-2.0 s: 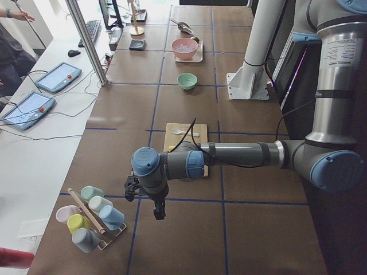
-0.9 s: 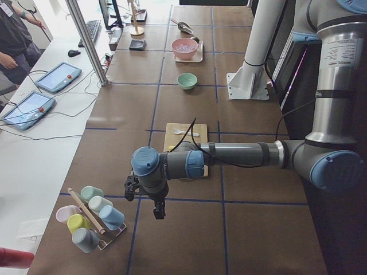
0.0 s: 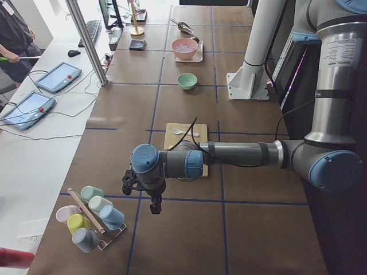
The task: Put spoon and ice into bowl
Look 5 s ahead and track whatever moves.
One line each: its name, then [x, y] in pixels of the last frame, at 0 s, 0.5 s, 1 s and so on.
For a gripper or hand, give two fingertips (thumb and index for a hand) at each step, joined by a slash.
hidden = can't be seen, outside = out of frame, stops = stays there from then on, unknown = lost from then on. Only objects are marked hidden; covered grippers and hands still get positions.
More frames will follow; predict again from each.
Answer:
human hand on the left: [18, 58]/[17, 62] [15, 61]/[14, 65] [12, 64]/[10, 68] [16, 57]/[15, 60] [18, 59]/[16, 63] [17, 68]/[15, 72] [17, 74]/[15, 78] outside outside outside outside
human hand on the right: [33, 33]/[34, 38] outside outside outside outside outside outside [12, 44]/[15, 48] [7, 51]/[9, 56] [7, 54]/[8, 59] [12, 52]/[14, 58]
robot's left gripper: [159, 210]/[162, 189] [155, 203]/[158, 182] [150, 181]/[156, 163] [159, 153]/[163, 137] [172, 137]/[173, 122] [179, 133]/[180, 121] [181, 135]/[182, 123] [183, 138]/[184, 126] [184, 139]/[185, 128] [185, 139]/[185, 130] [185, 135]/[185, 132]
robot's right gripper: [185, 0]/outside outside outside outside outside outside [177, 1]/outside stops

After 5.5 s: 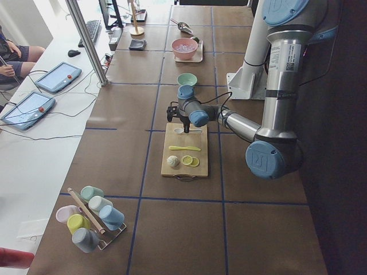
white plastic spoon: [187, 131] [189, 108] [192, 85] [191, 77] [189, 75] [190, 77] stops
human hand on the left: [12, 68]/[14, 73] [18, 70]/[20, 74] [23, 72]/[25, 75] [24, 73]/[26, 76] [24, 73]/[25, 77] [24, 73]/[25, 77] [25, 73]/[26, 77] [26, 72]/[27, 76] stops
human hand on the right: [17, 50]/[20, 56] [23, 50]/[27, 56] [29, 50]/[34, 55] stops
robot's left gripper: [188, 132]/[188, 130] [189, 117]/[189, 115] [192, 87]/[191, 86] [192, 77]/[191, 75] [189, 77]/[189, 75] [190, 78]/[188, 68] [190, 81]/[189, 71] [187, 93]/[189, 82] [185, 100]/[188, 89] [184, 101]/[187, 90] [184, 103]/[187, 92]
robot's right gripper: [175, 5]/[177, 1] [173, 12]/[176, 8] [174, 22]/[176, 18] [175, 29]/[178, 24] [176, 29]/[179, 24] [178, 31]/[180, 27] [181, 38]/[183, 32] [183, 43]/[184, 36] [185, 44]/[185, 37] [185, 46]/[184, 41] [187, 48]/[186, 44]

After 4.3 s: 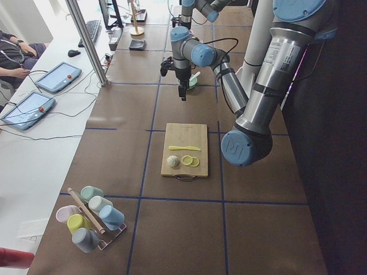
robot's left gripper: [184, 101]/[188, 89] [184, 102]/[187, 91] [183, 103]/[187, 92] [183, 104]/[187, 93] [183, 104]/[187, 93] [183, 104]/[187, 93] [183, 104]/[187, 92] [183, 107]/[187, 95] [177, 122]/[183, 110] [175, 130]/[181, 118] [175, 146]/[182, 133]
robot's right gripper: [185, 46]/[184, 39] [185, 47]/[185, 43] [187, 50]/[187, 45] [187, 50]/[186, 46] [186, 49]/[185, 45] [186, 49]/[185, 45] [185, 46]/[185, 44] [187, 43]/[187, 41] [188, 53]/[188, 51] [185, 68]/[185, 66] [185, 74]/[185, 71]

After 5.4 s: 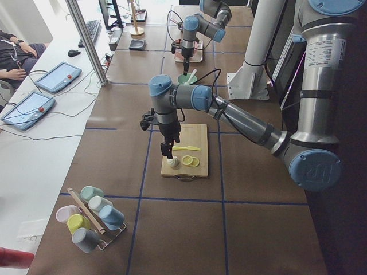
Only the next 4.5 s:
robot's left gripper: [170, 160]/[177, 144] [167, 175]/[172, 157] [165, 193]/[170, 172] [165, 194]/[170, 173] [166, 195]/[170, 174] [166, 196]/[170, 175] [168, 203]/[171, 181] [165, 210]/[169, 189] stops
robot's right gripper: [185, 74]/[185, 67] [180, 53]/[180, 46] [173, 21]/[171, 15] [174, 3]/outside outside [178, 2]/outside stops

